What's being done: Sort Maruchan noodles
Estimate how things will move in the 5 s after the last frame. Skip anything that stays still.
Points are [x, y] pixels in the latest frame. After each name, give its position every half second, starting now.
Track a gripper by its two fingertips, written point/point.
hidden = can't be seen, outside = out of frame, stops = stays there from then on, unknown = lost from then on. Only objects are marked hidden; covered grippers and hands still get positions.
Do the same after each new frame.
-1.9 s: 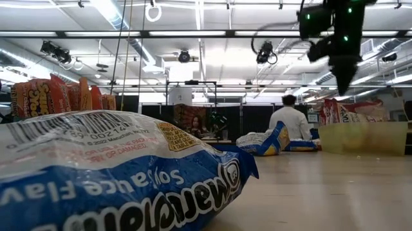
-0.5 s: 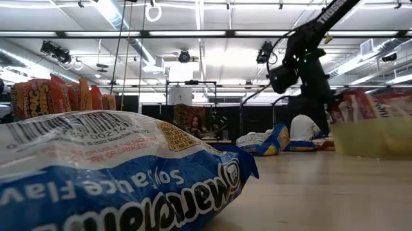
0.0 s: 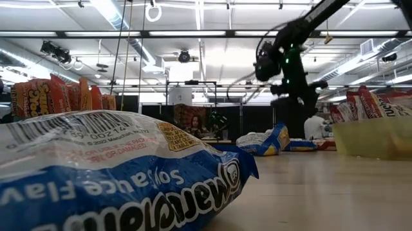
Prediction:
red ramen packet: [328, 144] [321, 144] [321, 144] [321, 144] [320, 136] [334, 94] [348, 52] [377, 42] [409, 66] [408, 72] [402, 71]
blue ramen packet: [294, 145] [274, 146] hidden hidden hidden hidden hidden hidden hidden hidden hidden
robot's right gripper: [302, 121]/[311, 117] [284, 143]/[294, 142] [319, 129]/[323, 124] [331, 148]/[332, 142] [318, 129]/[318, 128] [295, 62]/[295, 62] outside outside outside outside outside

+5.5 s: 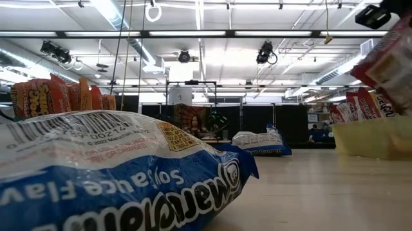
red ramen packet: [396, 69] [410, 104] [411, 108] [404, 108] [403, 108] [402, 110] stops
robot's left gripper: outside outside outside outside [159, 28]/[158, 18] outside [116, 26]/[114, 8] [81, 67]/[43, 17] outside [4, 85]/outside outside
robot's right gripper: outside outside outside [380, 84]/[377, 85] [370, 56]/[360, 59] outside [411, 125]/[409, 123] [319, 47]/[318, 51] [289, 22]/[284, 34] [298, 24]/[294, 37] outside/[325, 15]

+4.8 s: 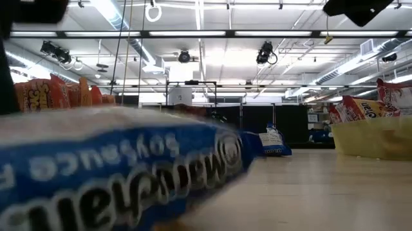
blue ramen packet: [108, 168] [117, 172] [177, 168] [246, 63] [248, 76] [258, 65] [267, 55] hidden hidden hidden hidden
robot's left gripper: [3, 116]/outside outside [107, 163]/[75, 189] [200, 45]/[200, 45] [231, 39]/[231, 37] [248, 25]/[249, 23] outside outside outside outside outside
robot's right gripper: outside/[324, 18] outside/[317, 15] outside/[321, 10] outside outside/[253, 10] [264, 27]/[245, 30] [263, 29]/[262, 29] outside outside outside outside

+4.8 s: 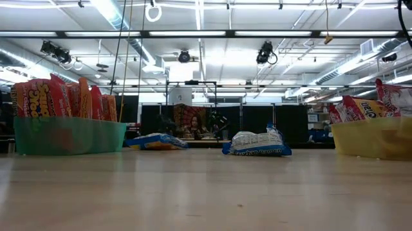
blue ramen packet: [259, 143] [259, 143] [259, 143] [259, 143] [261, 144] [264, 144] [264, 144] [265, 134] [322, 42] hidden hidden
robot's left gripper: outside outside [292, 68]/[310, 57] [241, 116]/[249, 118] [243, 137]/[253, 139] [216, 112]/[226, 115] [221, 150]/[231, 156] [212, 136]/[220, 142] [205, 57]/[214, 53] outside outside
robot's right gripper: outside outside outside [366, 31]/[366, 41] [296, 100]/[307, 107] [277, 122]/[289, 127] [279, 137]/[290, 140] [275, 131]/[277, 132] [313, 36]/[313, 36] outside outside

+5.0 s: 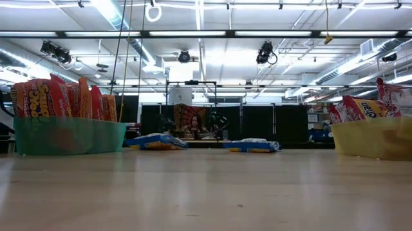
blue ramen packet: [252, 146] [252, 146] [252, 146] [252, 146] [250, 145] [243, 131] [320, 24] hidden hidden hidden hidden
robot's left gripper: outside [184, 64]/[190, 62] [185, 72]/[183, 63] [140, 57]/[125, 32] outside outside outside outside outside outside [224, 67]/[234, 63]
robot's right gripper: outside outside [325, 44]/[317, 43] [255, 131]/[256, 120] [251, 152]/[252, 142] [247, 127]/[247, 126] outside outside outside outside outside

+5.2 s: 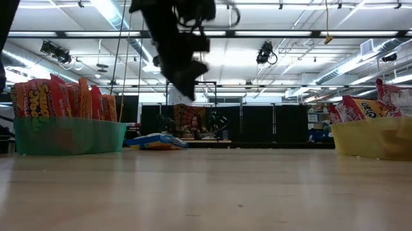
blue ramen packet: [156, 142] [156, 142] [187, 126] [217, 110] [264, 91] [283, 80] [282, 74] [313, 47] hidden hidden hidden
robot's left gripper: [189, 93]/[196, 97] [148, 133]/[145, 141] [150, 139]/[145, 146] [205, 98]/[205, 98] [252, 52]/[253, 51] [273, 60]/[273, 59] [276, 55]/[276, 53] [229, 15]/[230, 1] outside outside outside
robot's right gripper: outside outside/[371, 9] [378, 6]/[351, 19] [327, 3]/[313, 4] [295, 27]/[283, 27] [289, 74]/[264, 70] [275, 84]/[262, 81] [292, 47]/[283, 50] outside outside outside

